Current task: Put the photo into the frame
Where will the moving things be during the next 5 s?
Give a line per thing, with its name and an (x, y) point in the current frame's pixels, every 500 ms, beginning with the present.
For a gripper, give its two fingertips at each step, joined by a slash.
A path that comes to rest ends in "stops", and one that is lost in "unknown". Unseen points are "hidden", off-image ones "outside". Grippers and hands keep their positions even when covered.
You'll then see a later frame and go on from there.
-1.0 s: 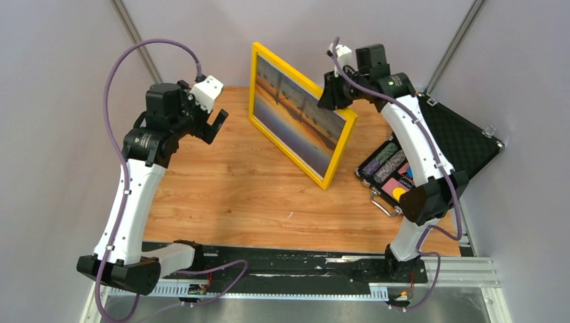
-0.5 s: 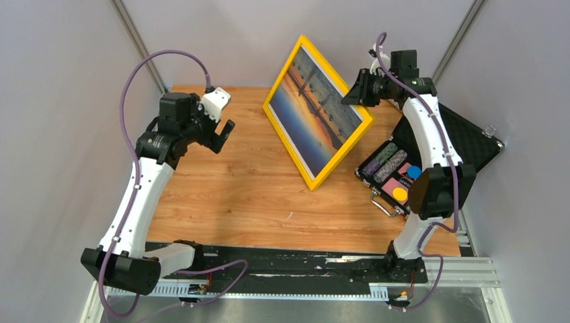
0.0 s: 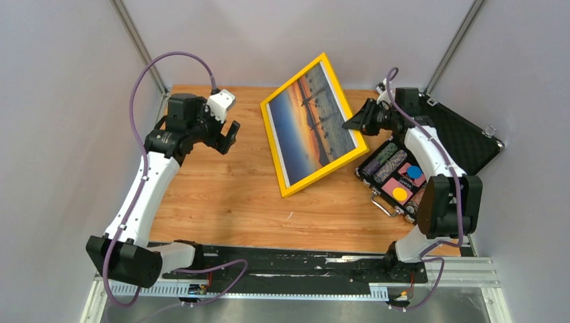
yellow picture frame with sunset photo: (309, 126) (298, 142) (288, 150) (286, 150) (286, 151) (285, 152) (284, 153) (282, 155) (266, 154) (255, 153) (255, 153)
robot's left gripper: (213, 124)/(234, 139) (222, 132)/(242, 145) (225, 131)/(244, 144) (227, 134)/(246, 147) (226, 137)/(244, 149) (226, 141)/(244, 152) (226, 142)/(244, 154) (223, 135)/(242, 145) (222, 143)/(242, 148) (189, 141)/(212, 145) (186, 167)/(206, 180)
robot's right gripper: (343, 126)/(345, 127) (333, 155)/(335, 157) (320, 172)/(325, 177) (316, 171)/(324, 177) (317, 175)/(327, 180) (318, 178)/(329, 183) (320, 182)/(331, 186) (315, 191)/(327, 193) (286, 208)/(296, 206) (266, 174)/(275, 168) (295, 120)/(308, 117)

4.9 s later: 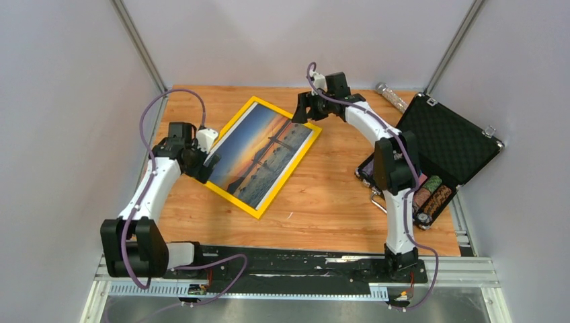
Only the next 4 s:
yellow picture frame with sunset photo: (255, 153) (255, 153) (259, 154) (270, 159) (278, 155) stops
robot's left gripper: (186, 165)/(207, 177) (195, 183)/(212, 200) (193, 176)/(210, 193) (191, 161)/(207, 178) (198, 138)/(218, 149) (171, 130)/(197, 135) (163, 143)/(191, 146) (173, 147)/(200, 153) (171, 149)/(199, 155)
robot's right gripper: (293, 121)/(306, 117) (305, 126)/(319, 124) (308, 136)/(319, 134) (325, 172)/(335, 169) (326, 178)/(340, 171) (348, 152)/(371, 145) (368, 151)/(394, 148) (372, 154)/(398, 151) (374, 156)/(401, 153)

